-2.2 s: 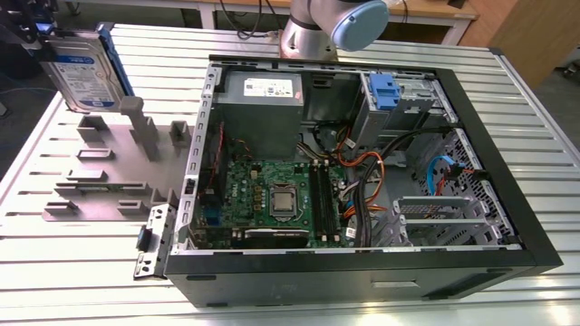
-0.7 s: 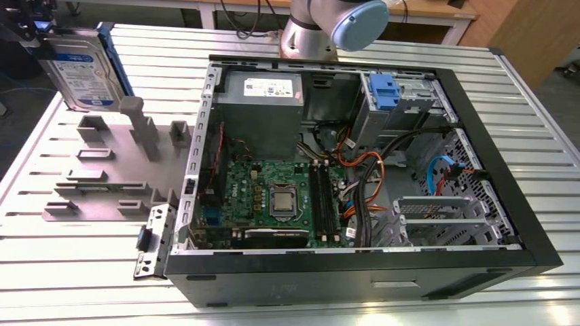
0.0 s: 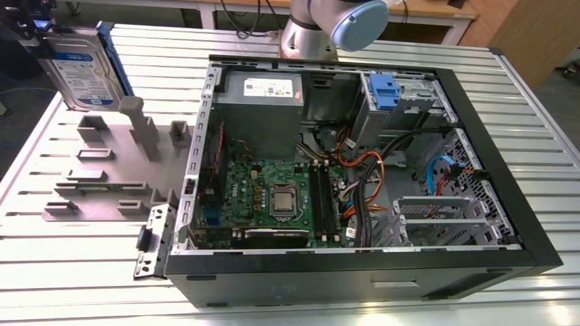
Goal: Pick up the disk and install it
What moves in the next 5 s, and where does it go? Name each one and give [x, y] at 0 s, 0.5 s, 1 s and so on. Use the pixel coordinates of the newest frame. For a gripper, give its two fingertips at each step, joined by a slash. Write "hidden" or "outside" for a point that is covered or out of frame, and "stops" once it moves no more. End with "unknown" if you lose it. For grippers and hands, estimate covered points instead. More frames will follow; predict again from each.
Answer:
hard disk in blue caddy: [84, 69] [84, 68] [83, 67] [82, 66] [82, 64] [81, 62] [80, 61] [79, 59] [78, 57] stops
gripper: [58, 49]/[49, 59] [57, 48]/[49, 59] [57, 47]/[48, 58] [55, 45]/[47, 56] [54, 43]/[46, 54] [53, 42]/[45, 52] [52, 40]/[43, 50] [51, 37]/[42, 48] [49, 35]/[41, 46] stops

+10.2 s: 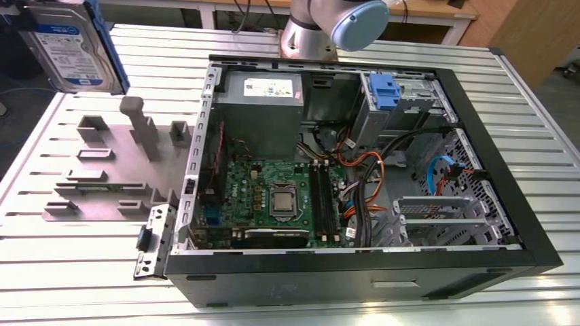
gripper: [42, 21]/[32, 32] [40, 20]/[31, 30] [39, 19]/[30, 29] [39, 18]/[28, 29] [38, 17]/[28, 27] [37, 16]/[27, 26] [36, 15]/[25, 25] stops

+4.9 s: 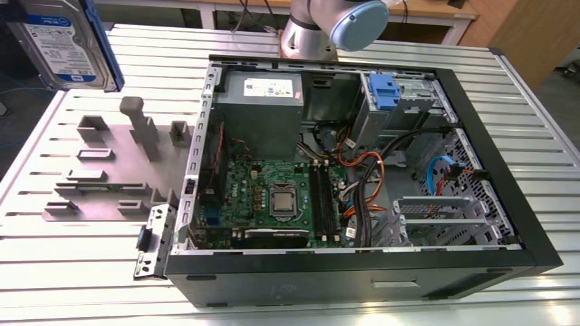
gripper: [33, 14]/[22, 23] [32, 13]/[21, 23] [31, 13]/[20, 22] [31, 12]/[19, 22] [30, 11]/[19, 21] [29, 10]/[17, 19] [28, 9]/[16, 18] [27, 8]/[15, 17] stops

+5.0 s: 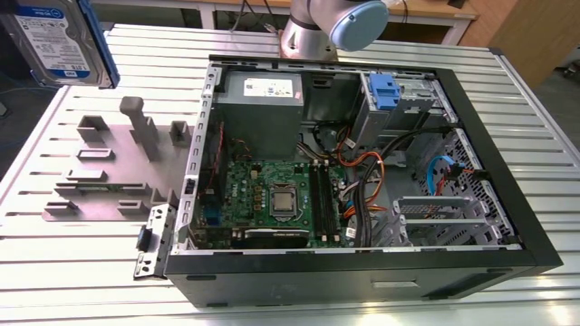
hard disk in blue caddy: [57, 33] [58, 31] [59, 29] [60, 26] [61, 24] [61, 22] [60, 19] [58, 16] [57, 14] stops
gripper: [25, 6]/[13, 15] [26, 5]/[14, 14] [27, 3]/[16, 13] outside/[18, 10] outside/[19, 8] outside/[18, 6] outside/[16, 3] outside outside outside outside

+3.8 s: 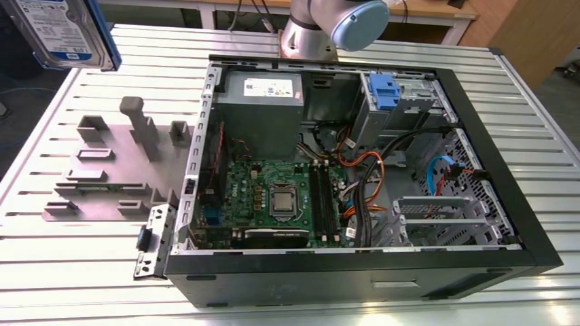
hard disk in blue caddy: [57, 14] [56, 12] [55, 10] [54, 8] [53, 6] [54, 5] [57, 5] [60, 5] [63, 5] stops

